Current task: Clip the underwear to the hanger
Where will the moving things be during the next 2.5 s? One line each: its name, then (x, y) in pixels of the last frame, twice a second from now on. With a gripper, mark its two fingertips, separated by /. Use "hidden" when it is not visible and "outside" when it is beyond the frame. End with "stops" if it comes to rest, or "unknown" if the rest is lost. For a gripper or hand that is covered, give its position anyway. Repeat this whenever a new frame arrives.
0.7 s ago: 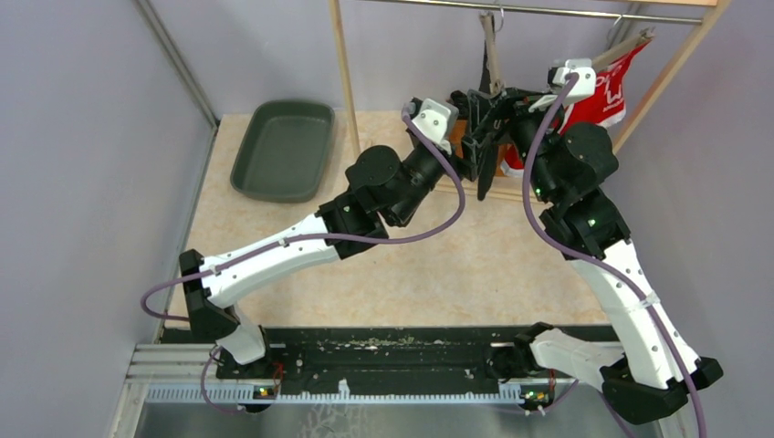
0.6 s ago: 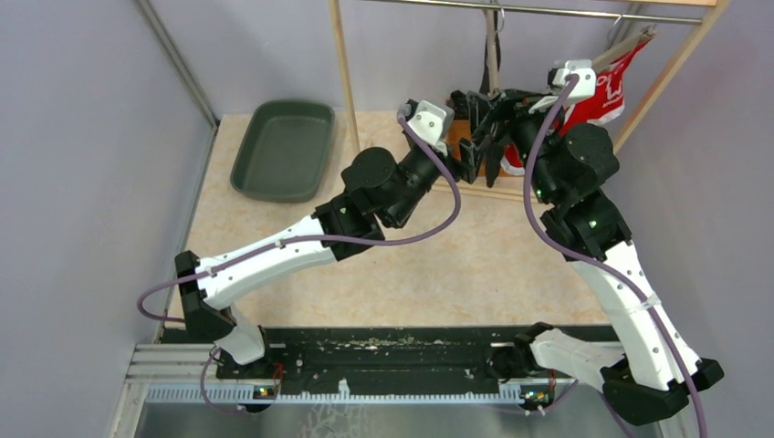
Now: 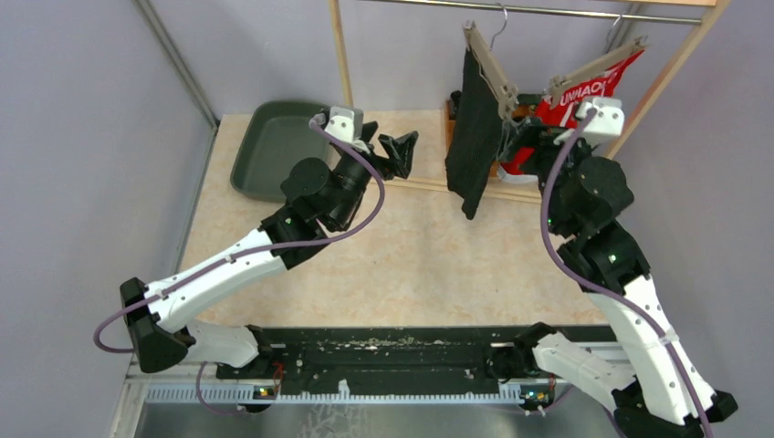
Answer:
black underwear: (475, 129) (481, 108) (485, 121) (477, 117) (478, 113) (480, 108)
robot's left gripper: (381, 123)/(417, 132) (375, 157)/(411, 167) (382, 161)/(415, 174) (381, 175)/(414, 187) (360, 167)/(395, 178) (338, 166)/(375, 175)
robot's right gripper: (508, 119)/(551, 124) (539, 159)/(581, 169) (470, 206)/(507, 200) (414, 258)/(440, 240) (382, 321)/(396, 291) (374, 330)/(381, 296)

